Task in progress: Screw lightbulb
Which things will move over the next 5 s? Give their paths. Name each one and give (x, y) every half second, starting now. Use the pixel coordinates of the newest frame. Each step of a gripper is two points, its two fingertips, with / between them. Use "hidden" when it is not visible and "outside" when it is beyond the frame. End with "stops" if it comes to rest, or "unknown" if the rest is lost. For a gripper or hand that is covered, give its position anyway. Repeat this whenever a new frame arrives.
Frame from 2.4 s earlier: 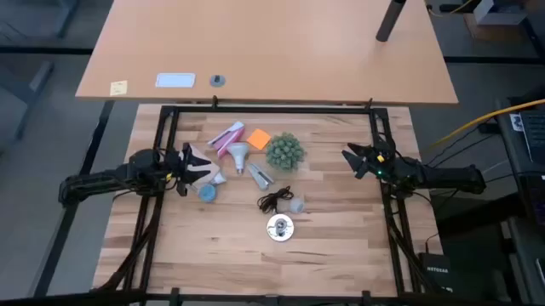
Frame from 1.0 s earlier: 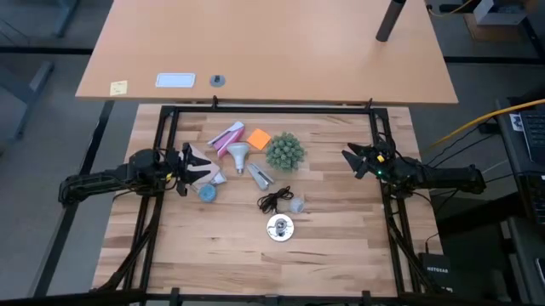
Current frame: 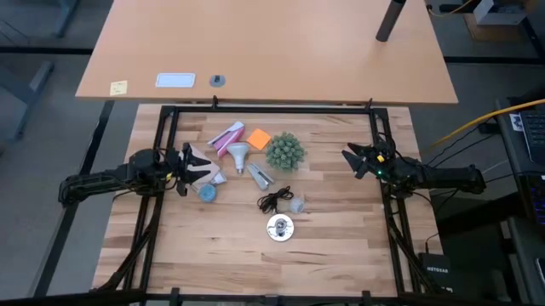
green artificial potted plant: (285, 152) (285, 152) (285, 152) (285, 152) (285, 152) (285, 152) (285, 152) (289, 145) (307, 120) (315, 118) (318, 117)
robot's left gripper: (211, 164)/(211, 172) (211, 164)/(210, 169) (208, 152)/(206, 157) (207, 149)/(206, 154) (207, 150)/(207, 154) (210, 155)/(210, 158) stops
robot's right gripper: (342, 152)/(347, 145) (343, 151)/(348, 145) (343, 151)/(347, 144) (329, 158)/(332, 150) (291, 162)/(299, 146) (277, 159)/(284, 143) (283, 157)/(290, 145) (289, 141)/(289, 139) (312, 115)/(312, 114) (317, 111)/(319, 110) (314, 116)/(316, 114)

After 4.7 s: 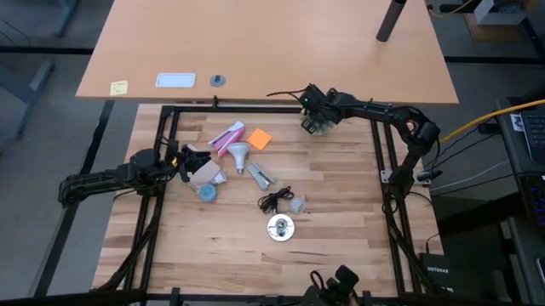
robot's right gripper: (316, 113)/(318, 111) (314, 117)/(317, 113) (314, 116)/(322, 109) (307, 110)/(316, 102) (311, 162)/(315, 154) (317, 202)/(316, 189) (305, 207)/(306, 195) (300, 205)/(303, 194) (298, 201)/(300, 194) (300, 190)/(300, 190) (294, 162)/(294, 162)

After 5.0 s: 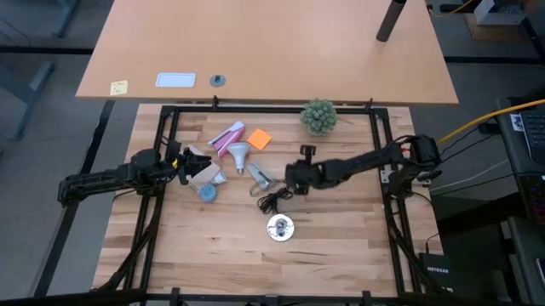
robot's left gripper: (211, 160)/(211, 163) (211, 160)/(211, 163) (211, 159)/(211, 163) (211, 159)/(211, 163) (211, 159)/(211, 163) (212, 161)/(212, 164) (218, 166)/(219, 168) (225, 163)/(228, 164) (235, 164)/(240, 164) (235, 165)/(241, 164) (233, 159)/(239, 159)
robot's right gripper: (294, 162)/(294, 162) (279, 129)/(279, 128) (284, 129)/(284, 129) (283, 133)/(285, 129) (280, 133)/(284, 126) (273, 140)/(276, 134) (266, 158)/(265, 153) (258, 154)/(262, 150) (256, 152)/(260, 149) (256, 160)/(260, 157) (257, 163)/(262, 158)

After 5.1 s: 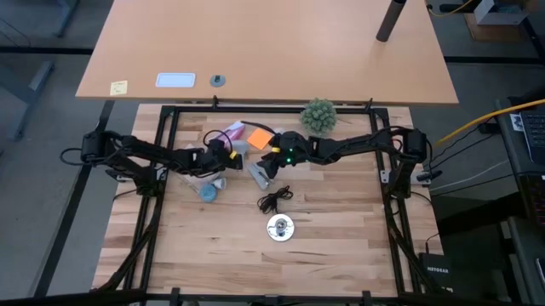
white lightbulb: (238, 153) (236, 149) (240, 153) (244, 155) (250, 151) (261, 144) (267, 154) (271, 158) (278, 162) stops
robot's left gripper: (233, 158)/(239, 158) (231, 157)/(238, 157) (234, 167)/(240, 169) (243, 164)/(248, 165) (248, 159)/(253, 160) (261, 150)/(263, 151) (266, 166)/(266, 170) (270, 166)/(270, 173) (280, 170)/(280, 177) stops
robot's right gripper: (257, 163)/(262, 159) (261, 168)/(265, 163) (261, 168)/(265, 163) (260, 168)/(264, 161) (266, 160)/(268, 152) (294, 149)/(295, 139) (299, 172)/(299, 162) (289, 170)/(288, 163) (284, 176)/(282, 169) (287, 181)/(284, 173) (284, 176)/(283, 168)

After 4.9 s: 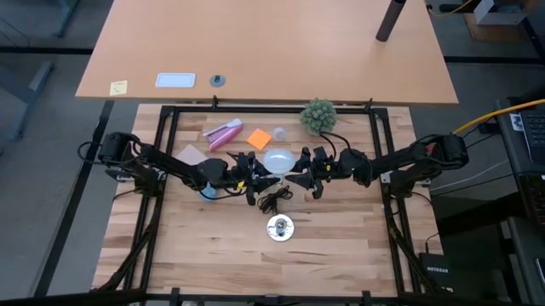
white lightbulb: (279, 164) (278, 164) (269, 172) (270, 187) (271, 198) (272, 206) (270, 214) (269, 222) stops
robot's left gripper: (280, 172)/(280, 179) (280, 172)/(280, 179) (280, 174)/(280, 181) (279, 190)/(279, 198) (279, 205)/(279, 212) (278, 209)/(278, 217) (275, 222)/(274, 230) (273, 229)/(271, 238) stops
robot's right gripper: (285, 177)/(283, 169) (280, 177)/(279, 170) (277, 183)/(276, 175) (280, 202)/(278, 194) (284, 217)/(283, 207) (290, 218)/(289, 209) (296, 225)/(296, 216) (285, 230)/(285, 221) (281, 235)/(280, 224) (280, 228)/(280, 218) (275, 206)/(276, 196)

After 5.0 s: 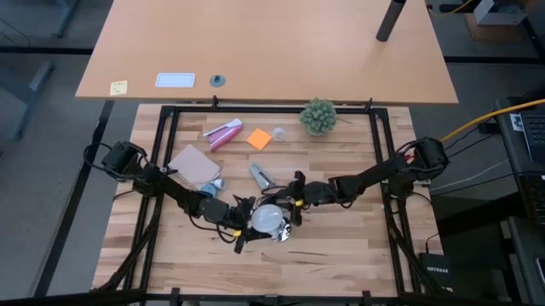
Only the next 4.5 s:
white lightbulb: (268, 221) (260, 226) (251, 236) (252, 235) (260, 211) (268, 183) (271, 175) stops
round chrome bulb socket: (278, 228) (278, 228) (276, 218) (273, 190) stops
coiled black cable: (274, 200) (274, 200) (273, 192) (276, 166) stops
grey stapler: (261, 176) (261, 176) (260, 175) (254, 155) stops
robot's left gripper: (273, 227)/(272, 235) (267, 236)/(263, 244) (261, 243)/(256, 252) (261, 241)/(257, 250) (270, 214)/(269, 223) (271, 181)/(273, 189) (271, 180)/(274, 187) stops
robot's right gripper: (275, 206)/(276, 196) (282, 235)/(280, 225) (275, 223)/(275, 213) (271, 192)/(273, 184) (277, 196)/(278, 186) (284, 181)/(287, 172) (283, 171)/(286, 162) (284, 165)/(287, 155) (282, 157)/(286, 147) (280, 160)/(284, 149)

